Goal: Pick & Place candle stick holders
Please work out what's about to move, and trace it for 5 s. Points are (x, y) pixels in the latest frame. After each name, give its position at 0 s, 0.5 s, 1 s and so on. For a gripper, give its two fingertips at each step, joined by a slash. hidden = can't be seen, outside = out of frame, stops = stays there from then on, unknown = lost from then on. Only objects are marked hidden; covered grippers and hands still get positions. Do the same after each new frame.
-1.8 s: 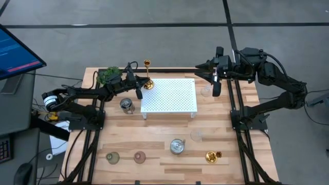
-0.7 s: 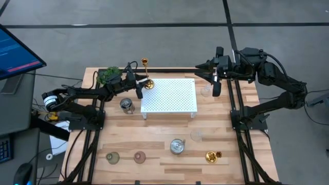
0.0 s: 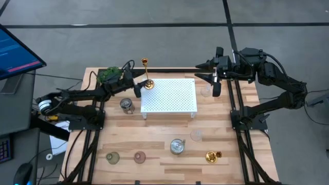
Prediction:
left gripper: (145, 72)/(148, 81) (142, 72)/(145, 80) (141, 72)/(145, 79) (141, 72)/(144, 79) (140, 73)/(143, 79) (139, 74)/(142, 81) (139, 78)/(142, 83) (139, 82)/(140, 86) stops

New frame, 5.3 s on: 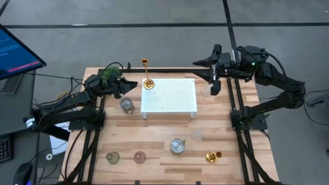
left gripper: (138, 82)/(137, 85) (138, 82)/(137, 84) (141, 88)/(141, 89) (140, 92)/(140, 93) (139, 92)/(139, 93) (141, 88)/(141, 89) (137, 73)/(137, 77) (131, 61)/(131, 66) (130, 68)/(131, 72) (129, 76)/(131, 78) (125, 82)/(128, 83)
right gripper: (192, 63)/(191, 71) (204, 62)/(204, 71) (205, 65)/(205, 73) (205, 67)/(205, 75) (211, 67)/(210, 75) (217, 65)/(217, 74) (221, 65)/(221, 73) (225, 65)/(225, 73) (233, 65)/(233, 73) (240, 64)/(241, 73) (241, 64)/(242, 73)

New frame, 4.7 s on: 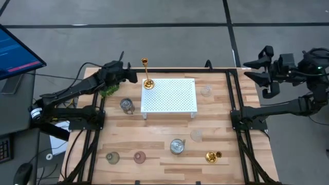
left gripper: (129, 79)/(131, 80) (123, 84)/(126, 85) (117, 89)/(120, 91) (117, 93)/(120, 94) (118, 97)/(122, 97) (120, 102)/(124, 101) (122, 105)/(126, 103) stops
right gripper: (243, 64)/(244, 73) (240, 64)/(241, 73) (241, 61)/(241, 69) (239, 62)/(238, 70) (237, 63)/(236, 71) stops

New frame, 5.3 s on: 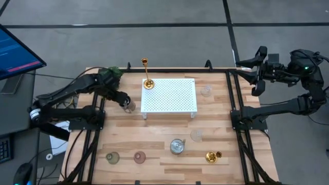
silver metal cup with handle: (127, 104) (133, 105) (139, 106) (144, 104) (148, 103) (151, 102) stops
left gripper: (123, 104)/(125, 103) (129, 105)/(130, 103) (134, 105)/(136, 103) (138, 104)/(140, 102) (143, 102)/(144, 101) (146, 101)/(147, 100) (143, 101)/(147, 99) (138, 100)/(143, 97) (130, 98)/(135, 95) (122, 95)/(126, 93) (117, 94)/(121, 91)
right gripper: (235, 63)/(234, 71) (235, 63)/(234, 71) (235, 63)/(234, 71) (235, 64)/(234, 71) (235, 64)/(234, 72) (233, 65)/(232, 72) (225, 66)/(224, 75) (210, 70)/(209, 77) (188, 81)/(189, 87) (167, 92)/(170, 97) (154, 100)/(157, 102)

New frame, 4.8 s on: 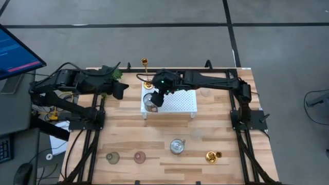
silver metal cup with handle: (151, 103) (150, 102) (155, 100) (163, 87) (164, 81) (163, 82) stops
right gripper: (154, 99)/(158, 102) (155, 100)/(157, 102) (159, 99)/(161, 101) (166, 87)/(168, 89) (167, 80)/(170, 82) (166, 81)/(168, 83) stops

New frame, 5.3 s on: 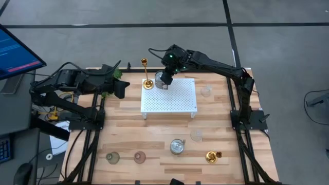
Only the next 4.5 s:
left gripper: (118, 93)/(122, 90) (119, 93)/(123, 90) (119, 93)/(123, 90) (119, 93)/(123, 90) (119, 94)/(123, 91) (119, 97)/(123, 93) stops
right gripper: (164, 80)/(167, 81) (164, 81)/(167, 82) (164, 81)/(167, 83) (164, 81)/(167, 83) (171, 82)/(176, 86) (190, 88)/(194, 92) (208, 93)/(213, 98) (226, 116)/(232, 119) (235, 139)/(242, 141) (232, 151)/(238, 155)

